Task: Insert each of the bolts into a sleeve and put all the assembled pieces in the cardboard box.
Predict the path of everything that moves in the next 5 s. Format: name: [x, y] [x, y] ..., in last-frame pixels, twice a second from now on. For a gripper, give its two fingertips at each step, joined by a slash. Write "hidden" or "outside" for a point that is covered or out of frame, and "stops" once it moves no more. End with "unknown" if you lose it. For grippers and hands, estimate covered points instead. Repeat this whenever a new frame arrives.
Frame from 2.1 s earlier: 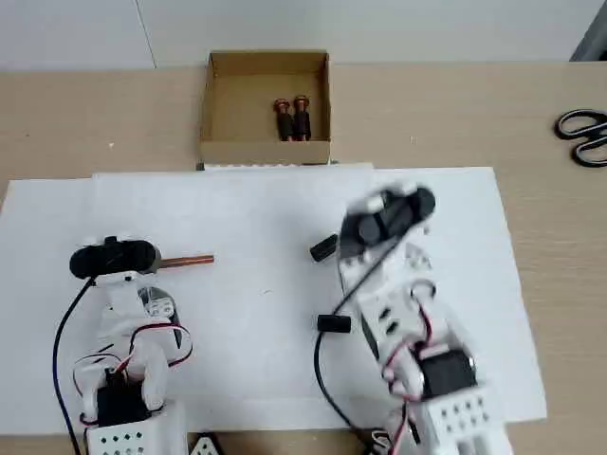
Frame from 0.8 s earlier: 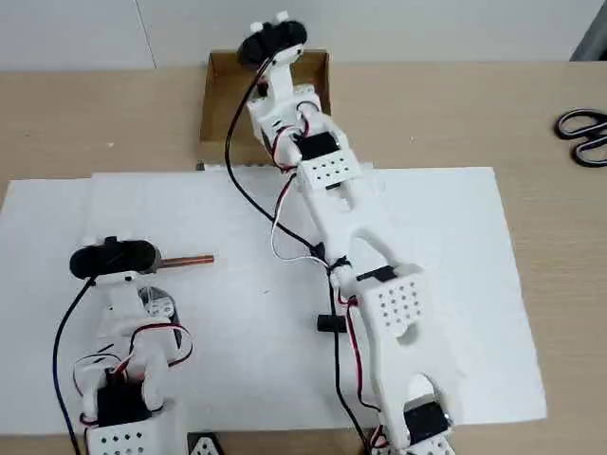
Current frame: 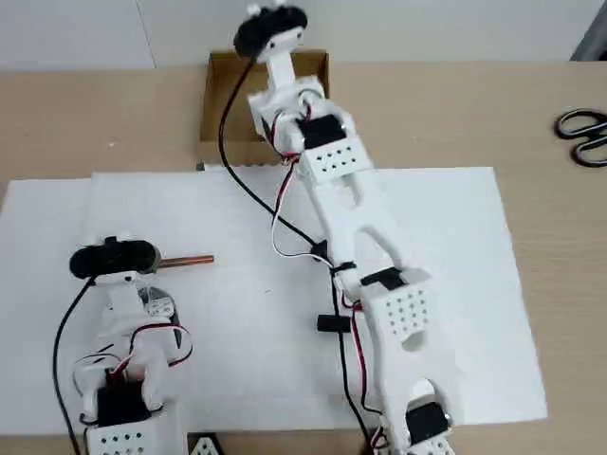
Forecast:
black sleeve: [326, 247] [326, 247] [326, 247] [326, 247] [326, 247] [326, 247] [326, 247] [326, 247] [325, 247] [338, 248] [354, 248]
left gripper: [138, 269]/[146, 269] [138, 269]/[146, 269] [138, 269]/[146, 269] [138, 269]/[146, 269] [138, 269]/[146, 269] [138, 269]/[146, 269] [138, 269]/[146, 269] [138, 269]/[145, 269] [138, 269]/[145, 269] [131, 266]/[139, 265] [123, 261]/[131, 260]
right gripper: [257, 109]/[284, 100] [267, 148]/[293, 140] [277, 177]/[303, 173] [307, 226]/[333, 226] [309, 239]/[335, 251] [305, 237]/[331, 256] [307, 236]/[331, 256] [309, 235]/[331, 257] [316, 239]/[331, 256] [330, 240]/[345, 255] [346, 241]/[361, 254]

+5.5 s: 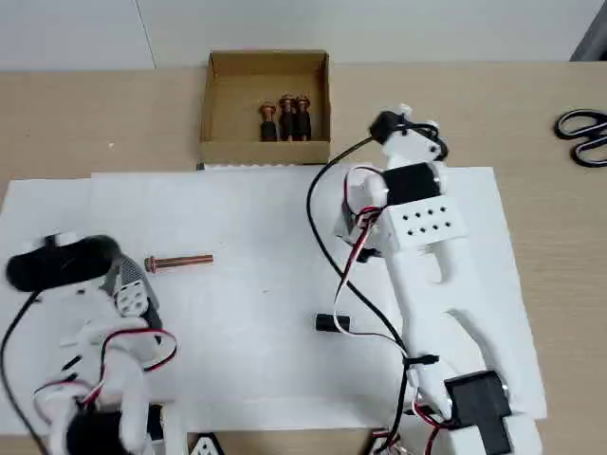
black sleeve: [370, 248] [381, 300] [403, 304] [426, 308] [448, 312] [446, 302] [433, 301] [433, 301] [433, 301] [433, 301] [432, 296]
copper bolt: hidden [137, 322] [137, 322] [137, 322] [137, 322] [137, 322] [137, 322] [137, 322] [132, 325] [129, 328] [121, 320]
left gripper: [115, 257]/[123, 255] [85, 236]/[95, 233] [90, 261]/[102, 252] [94, 286]/[109, 270] [99, 311]/[116, 288] [102, 313]/[134, 286] [108, 318]/[139, 293] [113, 322]/[142, 300] [113, 321]/[133, 306] [114, 319]/[125, 311] [107, 312]/[118, 303]
right gripper: [361, 242]/[378, 253] [372, 296]/[391, 300] [395, 299]/[413, 305] [417, 301]/[435, 309] [440, 304]/[457, 314] [438, 295]/[455, 304] [425, 295]/[443, 303] [425, 295]/[443, 303] [425, 295]/[443, 303] [425, 295]/[443, 303] [423, 289]/[442, 298]

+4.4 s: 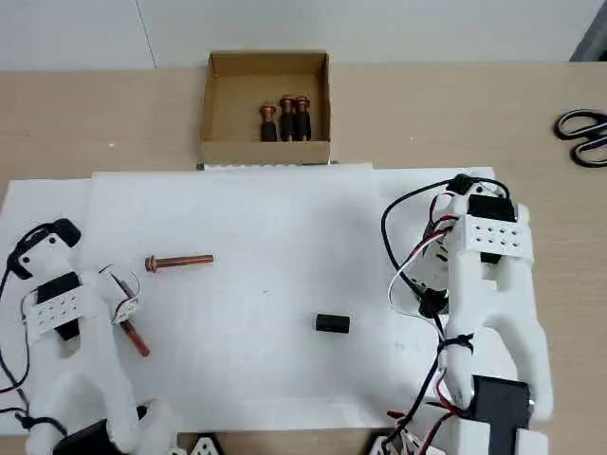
black sleeve: [433, 301] [433, 301] [427, 275] [401, 274] [375, 274] [353, 275] [299, 295] [276, 304] stops
copper bolt: [129, 328] [127, 328] [98, 290] [77, 298] [56, 306] [84, 312] [169, 270] [215, 267] [243, 269] [250, 269] [250, 271]
left gripper: [114, 319]/[125, 311] [113, 319]/[124, 311] [82, 281]/[94, 272] [60, 285]/[75, 277] [38, 290]/[56, 282] [61, 297]/[82, 285] [141, 254]/[164, 246] [189, 248]/[214, 240] [219, 249]/[244, 242] [226, 249]/[252, 244] [225, 253]/[253, 248]
right gripper: [425, 295]/[443, 303] [425, 295]/[443, 303] [417, 267]/[436, 276] [390, 271]/[411, 276] [363, 275]/[386, 276] [340, 278]/[364, 274] [288, 300]/[308, 288] [265, 310]/[285, 295] [256, 314]/[277, 297] [258, 312]/[277, 293] [259, 308]/[278, 290]

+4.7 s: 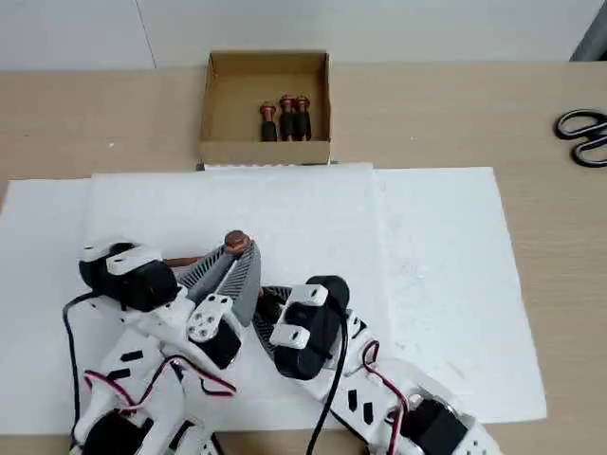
black sleeve: [271, 308] [273, 303] [274, 299] [276, 303] [275, 303] [273, 305] [272, 307] [296, 284] [352, 262] [354, 225] [316, 137]
copper bolt: [250, 268] [249, 273] [249, 279] [264, 293] [263, 293] [266, 299] [269, 304] [295, 282] [352, 259] [353, 222] [316, 134]
left gripper: [227, 247]/[253, 243] [223, 256]/[253, 251] [220, 265]/[252, 260] [240, 278]/[271, 276] [238, 277]/[270, 275] [229, 266]/[254, 267] [220, 256]/[238, 259] [155, 248]/[164, 247] [150, 267]/[158, 266] stops
right gripper: [258, 310]/[276, 292] [260, 307]/[279, 289] [263, 304]/[282, 285] [264, 307]/[283, 287] [264, 307]/[283, 287] [260, 308]/[280, 288] [257, 310]/[278, 288] [285, 291]/[304, 273] [340, 263]/[362, 254] [340, 228]/[364, 221] [305, 143]/[326, 137]

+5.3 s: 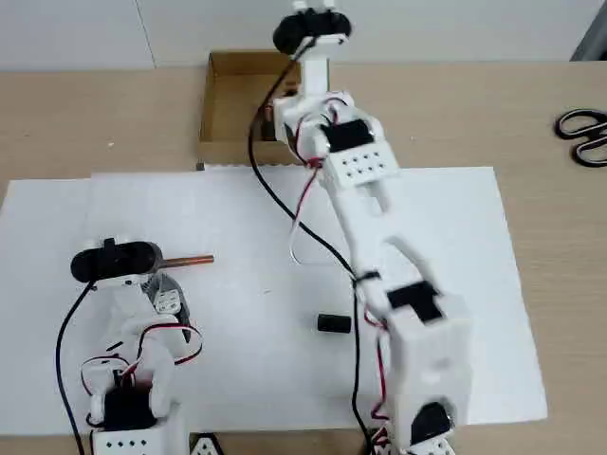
copper bolt with black sleeve: hidden hidden [287, 118] [299, 118] hidden hidden hidden [301, 118] stops
black sleeve: [291, 99] [272, 100] [229, 128] [214, 132] stops
copper bolt: [291, 97] [272, 98] [229, 123] [215, 125] stops
right gripper: [282, 103]/[301, 99] [264, 105]/[282, 100] [242, 122]/[268, 111] [253, 132]/[279, 123] [269, 149]/[296, 141] [288, 219]/[309, 204] [306, 289]/[322, 267] [321, 344]/[333, 316] [325, 340]/[334, 315] [330, 336]/[334, 314] [332, 332]/[336, 312]

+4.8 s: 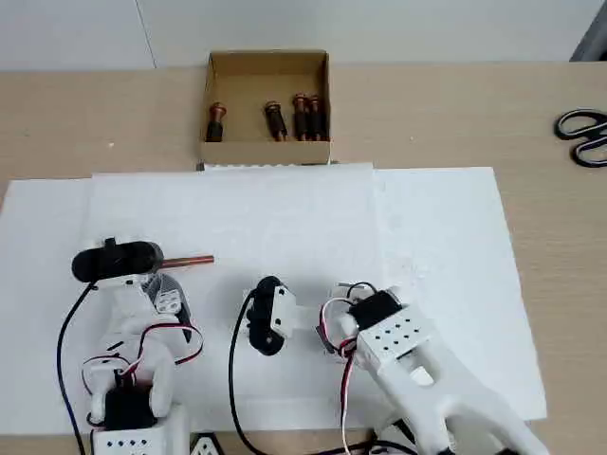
black sleeve: hidden hidden hidden hidden hidden hidden [426, 309] [445, 311] stops
left gripper: [150, 268]/[158, 267] [148, 264]/[156, 263] [145, 259]/[155, 258] [143, 255]/[153, 254] [132, 256]/[142, 254] [123, 224]/[133, 220] [114, 170]/[126, 164] [132, 207]/[145, 196] [138, 242]/[146, 220] [146, 257]/[156, 232] [155, 273]/[166, 244]
right gripper: [332, 334]/[335, 313] [333, 330]/[339, 311] [333, 326]/[343, 309] [334, 322]/[347, 307] [368, 315]/[386, 306] [394, 309]/[414, 306] [415, 305]/[436, 306] [435, 304]/[455, 310] stops

